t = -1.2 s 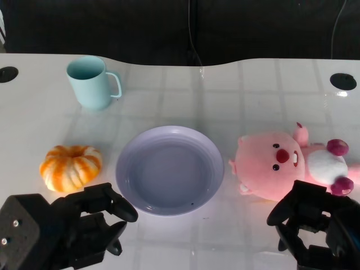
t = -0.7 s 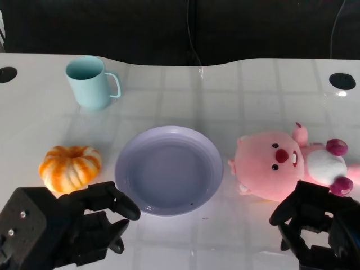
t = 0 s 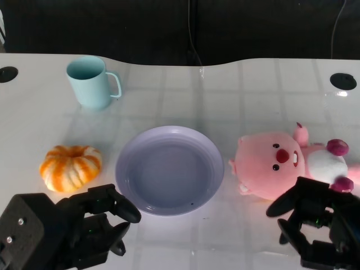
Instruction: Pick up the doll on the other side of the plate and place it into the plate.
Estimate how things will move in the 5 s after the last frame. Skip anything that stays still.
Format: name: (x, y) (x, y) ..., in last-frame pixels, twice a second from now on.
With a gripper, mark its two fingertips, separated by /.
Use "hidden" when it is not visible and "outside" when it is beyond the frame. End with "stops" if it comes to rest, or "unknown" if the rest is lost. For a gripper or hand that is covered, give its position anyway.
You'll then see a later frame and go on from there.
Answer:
pink plush doll: (292, 167) (292, 167) (292, 167) (292, 167) (294, 162) (296, 154) (294, 155) (293, 156) (267, 141) (235, 123) (181, 147)
left gripper: (129, 223)/(139, 220) (128, 223)/(138, 219) (129, 224)/(138, 221) (130, 224)/(140, 220) (131, 225)/(142, 220) (132, 226)/(143, 221) (133, 230)/(144, 224) (133, 234)/(145, 228) (138, 236)/(150, 229) (143, 237)/(156, 231) (142, 240)/(155, 233)
right gripper: (278, 220)/(268, 214) (294, 207)/(284, 160) (316, 205)/(306, 135) (319, 195)/(311, 138) (316, 185)/(310, 139) (313, 175)/(309, 136) (313, 172)/(309, 137) (314, 169)/(308, 138) (288, 153)/(282, 121) (256, 133)/(249, 100) (201, 150)/(192, 118)

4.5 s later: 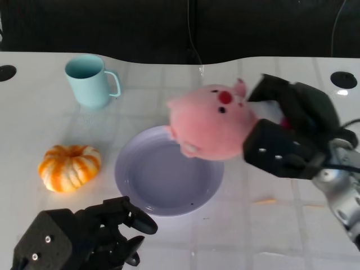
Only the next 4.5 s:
pink plush doll: (235, 123) (181, 147) (154, 164) (164, 174) (168, 175) stops
left gripper: (143, 237)/(156, 231) (142, 240)/(155, 233) (142, 242)/(155, 235) (140, 236)/(154, 229) (138, 234)/(152, 227) (136, 232)/(149, 225) (133, 229)/(146, 222) (132, 230)/(145, 223) (134, 233)/(145, 227) (135, 236)/(145, 231)
right gripper: (256, 133)/(249, 100) (201, 150)/(192, 118) (175, 162)/(161, 126) (184, 173)/(163, 117) (201, 180)/(180, 121) (233, 203)/(213, 166) (268, 229)/(251, 219) (285, 238)/(269, 238) (289, 235)/(274, 234) (293, 231)/(279, 231)

